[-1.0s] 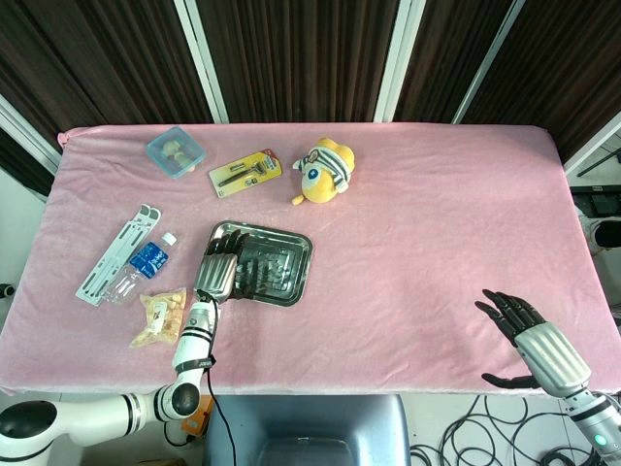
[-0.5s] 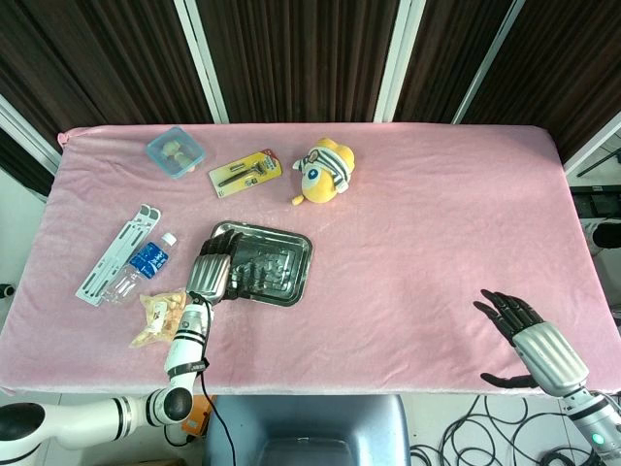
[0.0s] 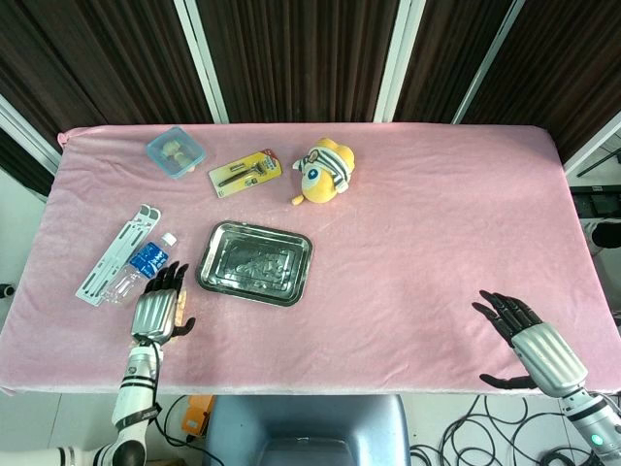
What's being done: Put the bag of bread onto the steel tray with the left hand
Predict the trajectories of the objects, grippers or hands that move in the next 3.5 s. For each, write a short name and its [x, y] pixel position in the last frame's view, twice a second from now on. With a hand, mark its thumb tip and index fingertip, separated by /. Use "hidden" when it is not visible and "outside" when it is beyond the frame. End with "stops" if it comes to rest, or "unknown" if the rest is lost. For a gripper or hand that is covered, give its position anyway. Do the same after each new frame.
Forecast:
clear bag of bread: [161, 317] [161, 317] [166, 310] [227, 267] [254, 259] [264, 267] stops
left robot hand: [192, 319]/[186, 265] [174, 327]/[168, 280] [175, 308]/[167, 277] [236, 263]/[231, 232] [261, 257]/[258, 207] [242, 268]/[245, 217] [201, 284]/[204, 233] [125, 321]/[119, 267]

